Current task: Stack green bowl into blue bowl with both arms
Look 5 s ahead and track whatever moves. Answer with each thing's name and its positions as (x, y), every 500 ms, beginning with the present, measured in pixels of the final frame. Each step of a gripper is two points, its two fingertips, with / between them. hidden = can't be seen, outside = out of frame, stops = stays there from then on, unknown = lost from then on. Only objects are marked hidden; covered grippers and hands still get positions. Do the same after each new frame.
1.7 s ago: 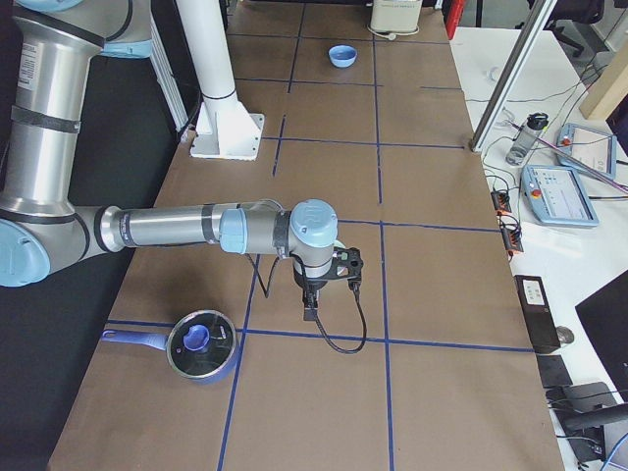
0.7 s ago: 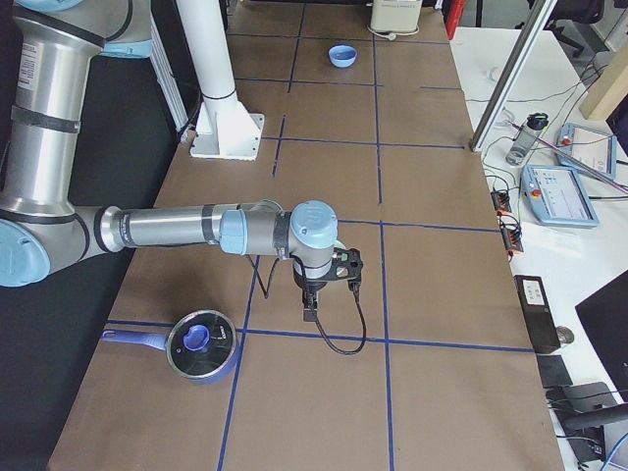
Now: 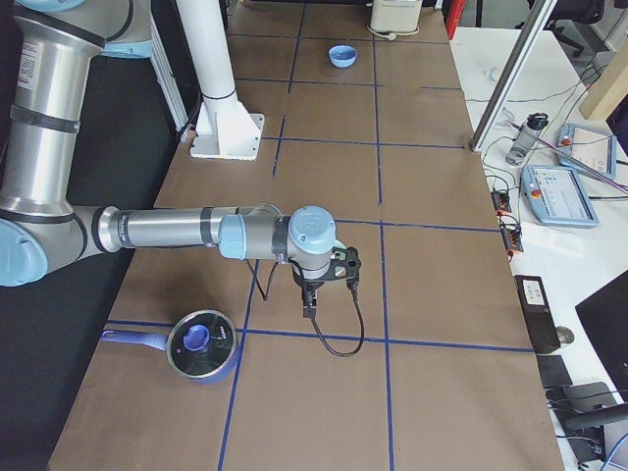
blue bowl: (342, 56) (342, 56) (342, 56) (342, 56) (342, 56) (342, 56) (343, 74) (343, 94) (343, 115) (338, 125) (335, 132)
robot's left gripper: outside/(344, 4) outside/(344, 4) outside/(345, 5) (351, 12)/(349, 20) (348, 35)/(347, 42) (341, 48)/(339, 54) (343, 55)/(343, 56) (352, 74)/(352, 75) (339, 114)/(339, 114) (334, 125)/(334, 125) (333, 128)/(333, 129)
robot's right gripper: (309, 277)/(309, 311) (312, 267)/(312, 300) (322, 258)/(320, 288) stops

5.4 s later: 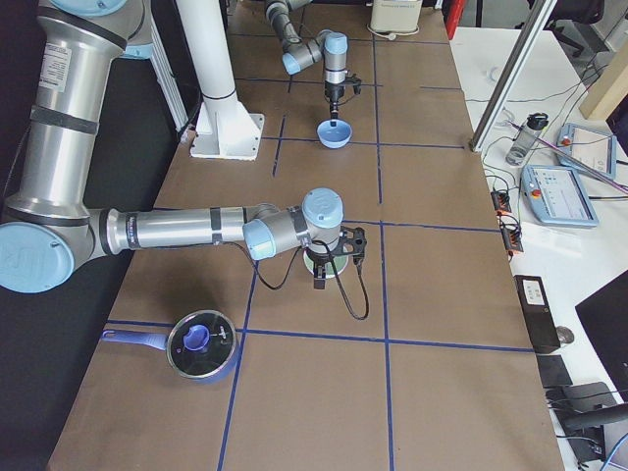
green bowl: (326, 259) (326, 259) (326, 259) (326, 259) (326, 259) (330, 224) (341, 143) (338, 129) (335, 120) (335, 125) (335, 130)
robot's left gripper: (332, 127)/(333, 130) (338, 106)/(339, 115) (343, 87)/(344, 96) (343, 76)/(344, 85) (342, 74)/(343, 82) (344, 67)/(344, 76) (347, 53)/(346, 60) stops
robot's right gripper: (322, 254)/(320, 284) (320, 259)/(319, 288) (324, 267)/(323, 296) (326, 266)/(326, 293) (326, 267)/(326, 287) (330, 251)/(330, 252) (338, 165)/(338, 166) (335, 126)/(335, 127) (333, 134)/(333, 135) (332, 138)/(331, 139) (333, 135)/(330, 141)

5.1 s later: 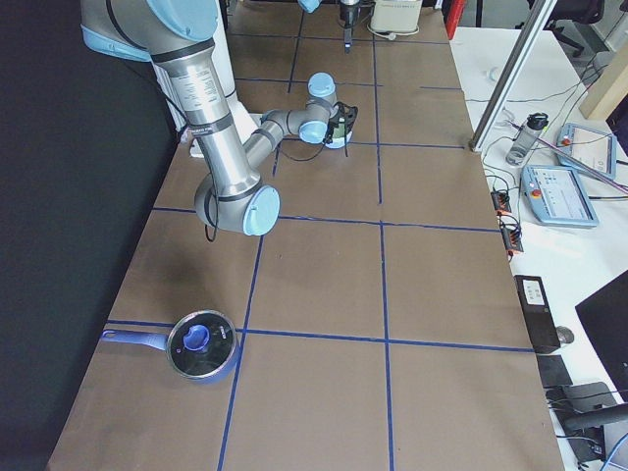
robot's left gripper: (348, 49)/(346, 57) (349, 43)/(346, 52) (358, 21)/(351, 31) (363, 1)/(356, 10) outside outside/(351, 0) stops
robot's right gripper: (335, 131)/(330, 142) (350, 142)/(342, 164) (343, 215)/(341, 242) (333, 276)/(336, 307) (327, 299)/(333, 333) (324, 301)/(330, 335) stops

